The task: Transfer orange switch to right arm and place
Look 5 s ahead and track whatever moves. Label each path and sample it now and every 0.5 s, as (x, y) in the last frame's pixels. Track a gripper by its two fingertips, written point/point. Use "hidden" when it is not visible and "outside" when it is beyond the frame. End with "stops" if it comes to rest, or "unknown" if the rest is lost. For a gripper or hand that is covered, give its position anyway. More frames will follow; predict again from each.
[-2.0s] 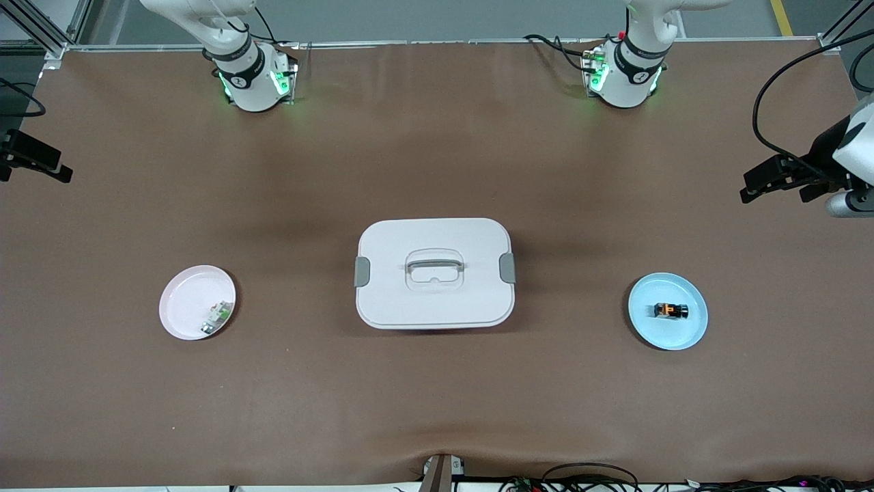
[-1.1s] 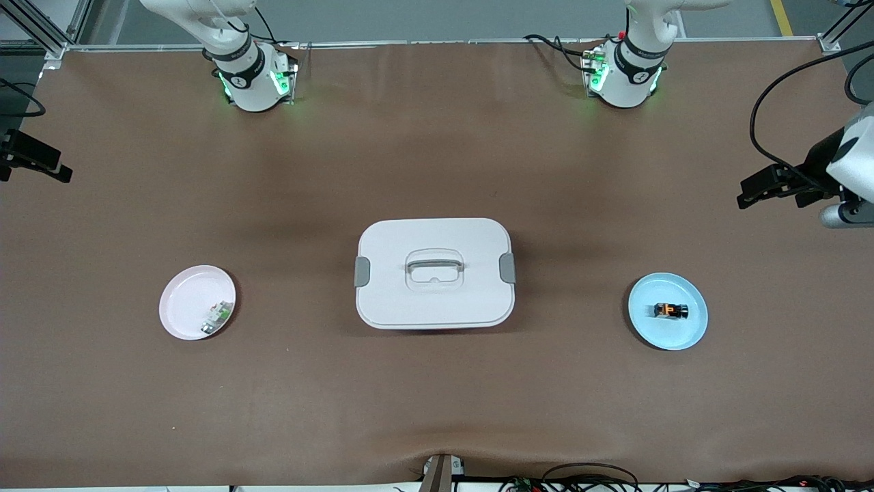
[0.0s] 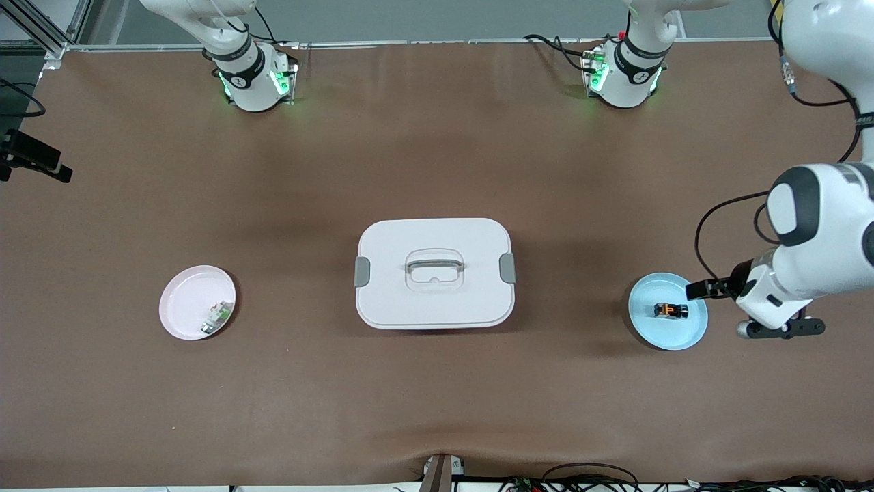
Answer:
robot's left gripper: (690, 295)/(732, 292) (671, 313)/(712, 312) (659, 317)/(698, 318) (655, 314)/(694, 317) (654, 310)/(692, 313) (653, 308)/(690, 312) (652, 311)/(690, 314) (653, 311)/(686, 314) (654, 312)/(682, 313) (645, 317)/(672, 311) (655, 315)/(679, 302)

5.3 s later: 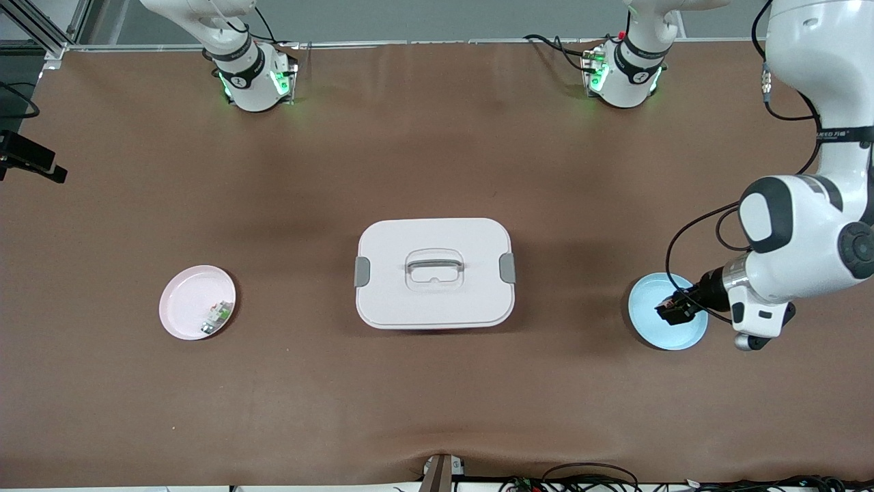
orange and black switch: (671, 309) (646, 279) (576, 259) (507, 239) (438, 220) (380, 212) (349, 209) stops
robot's left gripper: (661, 315)/(681, 297) (637, 288)/(651, 264) (561, 258)/(574, 229) (488, 232)/(498, 200) (434, 231)/(435, 195) (360, 225)/(361, 192) (345, 221)/(345, 189) stops
robot's right gripper: (6, 175)/(63, 177) (0, 178)/(57, 181) (15, 183)/(66, 183) (122, 204)/(150, 199) (205, 204)/(227, 199) (241, 188)/(259, 180) (273, 188)/(299, 179) (299, 197)/(329, 189) (321, 209)/(353, 202) (328, 210)/(359, 203) (339, 210)/(360, 205)

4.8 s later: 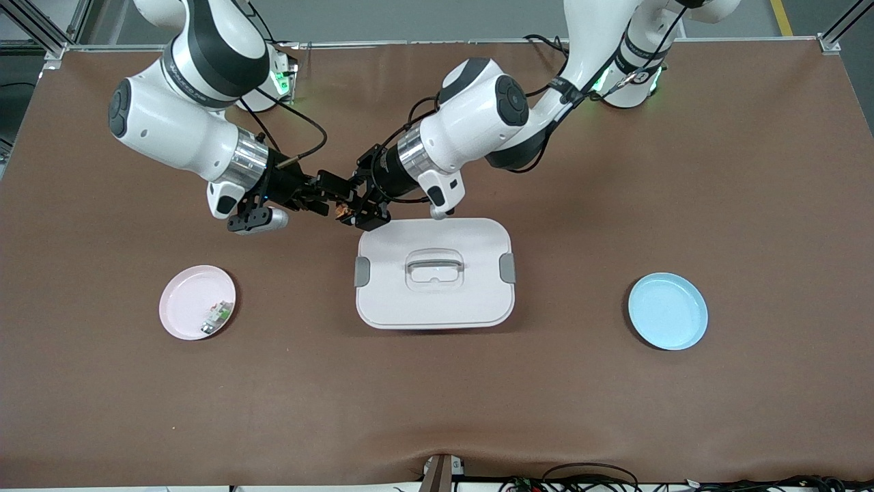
orange and black switch: (350, 210) (348, 212) (348, 213) (344, 216) (315, 219) (271, 240) (228, 260) (198, 281) (186, 301) stops
robot's left gripper: (345, 221)/(345, 189) (345, 222)/(346, 190) (346, 224)/(346, 187) (349, 229)/(349, 187) (369, 239)/(372, 199) (440, 246)/(451, 211) (499, 254)/(522, 224) (585, 283)/(614, 257) (662, 287)/(699, 269) (688, 276)/(731, 270) (675, 255)/(717, 250)
robot's right gripper: (329, 210)/(360, 204) (344, 209)/(360, 205) (344, 210)/(359, 206) (340, 213)/(356, 209) (309, 219)/(327, 212) (255, 246)/(274, 234) (205, 269)/(220, 254) (189, 292)/(199, 274) (178, 312)/(186, 294) stops

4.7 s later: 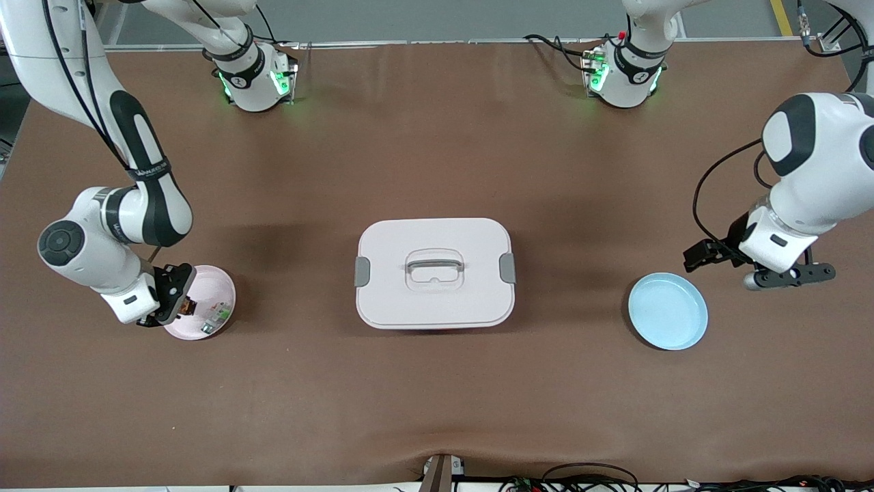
robot's left gripper: (688, 268)/(731, 263) (671, 245)/(711, 240) (667, 217)/(707, 212) (703, 202)/(749, 196) (732, 202)/(783, 197) (717, 180)/(769, 173) (716, 171)/(769, 166) (719, 171)/(772, 167) (719, 172)/(771, 168) (719, 168)/(770, 166) (714, 166)/(765, 166)
robot's right gripper: (175, 316)/(183, 299) (183, 314)/(190, 298) (186, 313)/(193, 298) (180, 318)/(195, 284) (147, 308)/(172, 274) (98, 289)/(138, 264) (64, 257)/(112, 245) (33, 239)/(79, 234) (35, 226)/(82, 227) (10, 210)/(64, 211) (21, 215)/(76, 215)

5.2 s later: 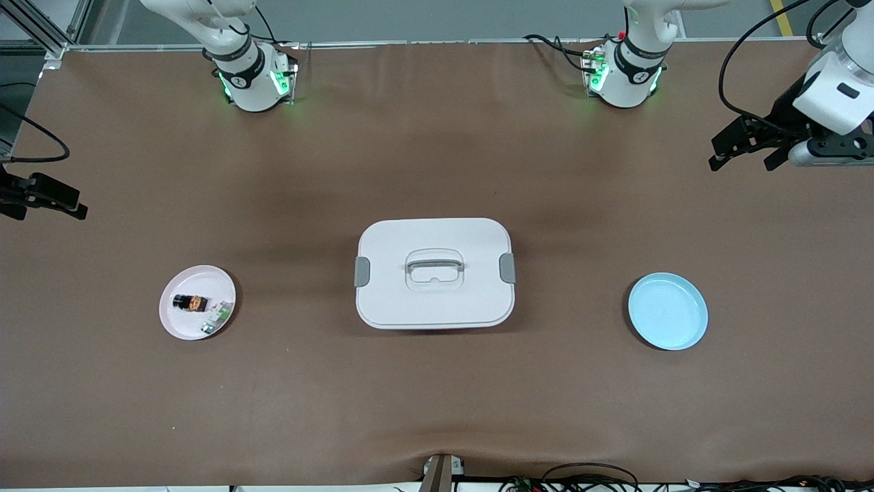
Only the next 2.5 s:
robot's left gripper: (713, 167)/(763, 167) (711, 172)/(760, 172) (733, 174)/(785, 172) (740, 180)/(794, 178) (734, 175)/(787, 173) (740, 177)/(795, 175)
robot's right gripper: (26, 214)/(82, 214) (15, 208)/(70, 209) (7, 207)/(60, 206) (12, 204)/(69, 198) (18, 198)/(77, 192) (18, 198)/(77, 191)

